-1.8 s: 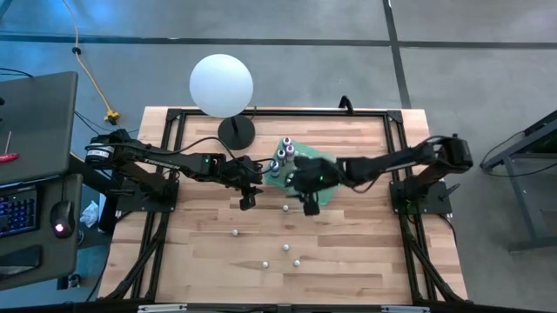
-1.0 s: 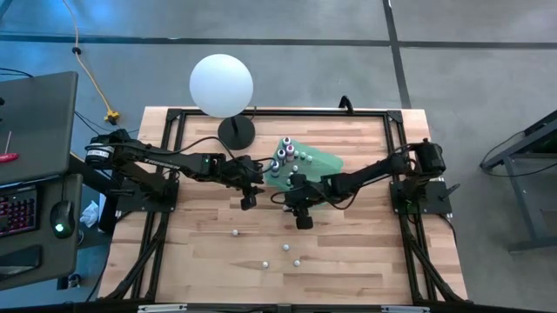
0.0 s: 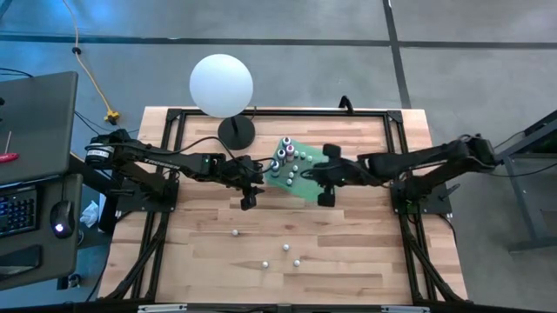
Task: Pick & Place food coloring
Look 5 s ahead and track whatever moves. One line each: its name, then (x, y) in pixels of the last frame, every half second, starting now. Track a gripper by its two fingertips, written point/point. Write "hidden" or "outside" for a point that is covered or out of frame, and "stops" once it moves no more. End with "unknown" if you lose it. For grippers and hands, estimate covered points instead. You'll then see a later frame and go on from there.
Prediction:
small white-capped bottle: (285, 248) (285, 248) (285, 248) (285, 248) (285, 248) (285, 248) (285, 246) (287, 214) hidden hidden hidden
robot's right gripper: (307, 176)/(308, 175) (314, 164)/(314, 164) (319, 159)/(319, 158) (313, 178)/(313, 173) (300, 234)/(296, 227) (285, 255)/(281, 249) (282, 251)/(280, 246) (282, 240)/(281, 237) (305, 182)/(305, 178) (310, 166)/(311, 163) (309, 165)/(310, 159)

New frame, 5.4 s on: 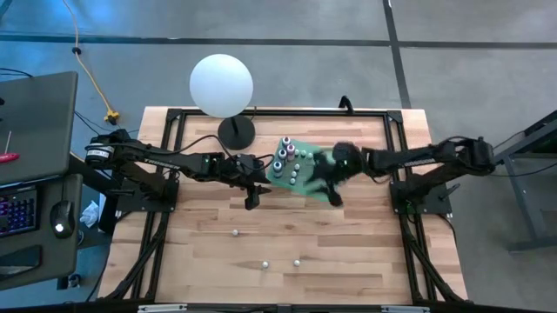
small white-capped bottle: (297, 263) (297, 263) (296, 256) (295, 250) (294, 244) (303, 192) (312, 177) hidden hidden (309, 182) (309, 182)
robot's left gripper: (271, 184)/(271, 191) (273, 180)/(274, 187) (273, 180)/(274, 187) (273, 182)/(274, 188) (273, 182)/(274, 189) (273, 182)/(274, 189) (273, 181)/(274, 188) (273, 181)/(274, 188) (260, 198)/(259, 205) (238, 215)/(238, 222) (240, 225)/(241, 233)
robot's right gripper: (305, 192)/(303, 184) (305, 249)/(299, 242) (292, 268)/(286, 263) (297, 268)/(291, 262) (290, 252)/(288, 248) (298, 189)/(298, 185) (306, 180)/(306, 176) (300, 178)/(300, 172) (297, 191)/(296, 186) (319, 192)/(318, 187) (321, 197)/(321, 192)

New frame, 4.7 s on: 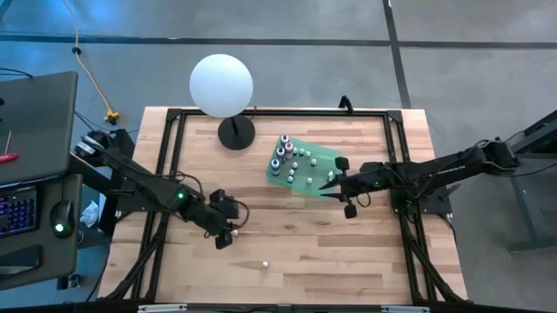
small white-capped bottle: (235, 233) (235, 233) (235, 233) (234, 231) (235, 229) (243, 219) (275, 181) (300, 161) (305, 163) (305, 169) (305, 171)
robot's left gripper: (238, 219)/(239, 226) (238, 227)/(239, 234) (236, 229)/(237, 235) (239, 228)/(241, 235) (234, 227)/(235, 233) (240, 221)/(241, 224) (278, 184)/(279, 186) (305, 159)/(306, 162) (306, 165)/(306, 167) (306, 162)/(306, 168) (307, 156)/(307, 163)

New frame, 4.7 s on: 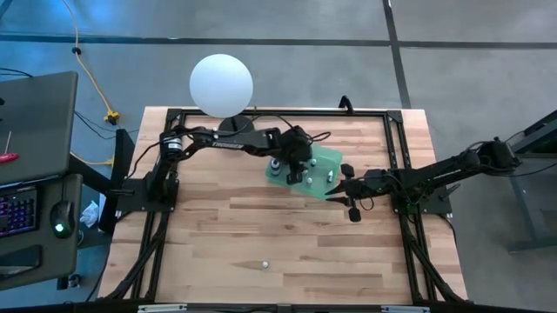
small white-capped bottle: (265, 264) (265, 264) (265, 264) (265, 264) (266, 266) (266, 269) (266, 268) (265, 266) (261, 250) (270, 209) (308, 160)
robot's left gripper: (308, 162)/(308, 169) (294, 153)/(294, 160) (283, 143)/(283, 151) (270, 146)/(271, 154) (256, 134)/(257, 142) (254, 132)/(255, 141) (255, 133)/(257, 142) (258, 132)/(259, 141) (256, 134)/(258, 143) (228, 113)/(233, 121) (208, 104)/(213, 111)
robot's right gripper: (325, 200)/(325, 195) (322, 203)/(321, 198) (300, 231)/(295, 222) (271, 260)/(265, 251) (264, 267)/(258, 259) (263, 271)/(257, 264) (266, 275)/(259, 267) (262, 278)/(256, 271) (257, 264)/(255, 262) (264, 212)/(262, 209) (302, 166)/(303, 163)

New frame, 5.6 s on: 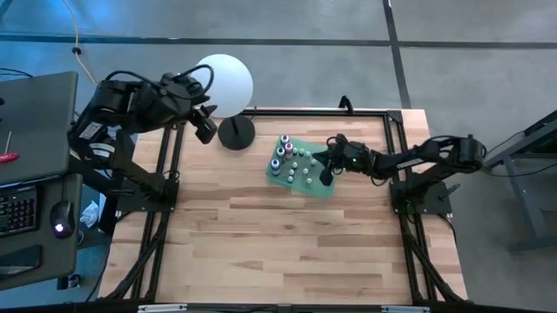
robot's left gripper: (210, 98)/(216, 105) (203, 100)/(209, 107) (209, 150)/(212, 157) (211, 164)/(212, 171) (219, 173)/(219, 181) stops
robot's right gripper: (311, 157)/(312, 156) (327, 143)/(328, 141) (356, 149)/(357, 146) (352, 152)/(352, 150) (346, 161)/(347, 159) stops

